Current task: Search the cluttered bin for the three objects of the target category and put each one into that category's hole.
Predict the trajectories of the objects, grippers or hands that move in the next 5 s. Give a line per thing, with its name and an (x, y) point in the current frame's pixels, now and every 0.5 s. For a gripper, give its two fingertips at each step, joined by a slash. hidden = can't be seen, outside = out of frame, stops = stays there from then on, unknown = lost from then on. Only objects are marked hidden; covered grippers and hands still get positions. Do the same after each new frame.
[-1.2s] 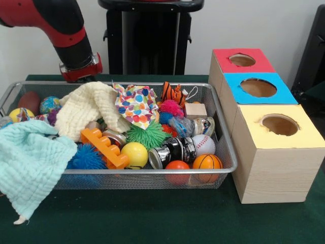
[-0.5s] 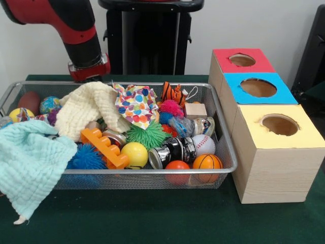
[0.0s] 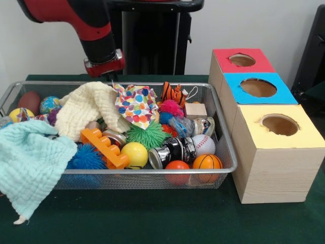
gripper: (114, 90)/(114, 90) (134, 79)/(134, 79) (147, 74)/(147, 74) (151, 74)/(151, 74) (147, 78)/(147, 78) (135, 89)/(135, 89) (124, 92)/(124, 92) (112, 90)/(112, 90) (100, 91)/(100, 91) (92, 87)/(92, 87) (83, 83)/(83, 83)

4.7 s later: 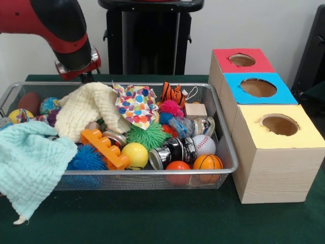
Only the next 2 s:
gripper: (88, 85)/(88, 85) (80, 81)/(80, 81) (63, 101)/(63, 101) (54, 114)/(54, 114) (55, 110)/(55, 110)

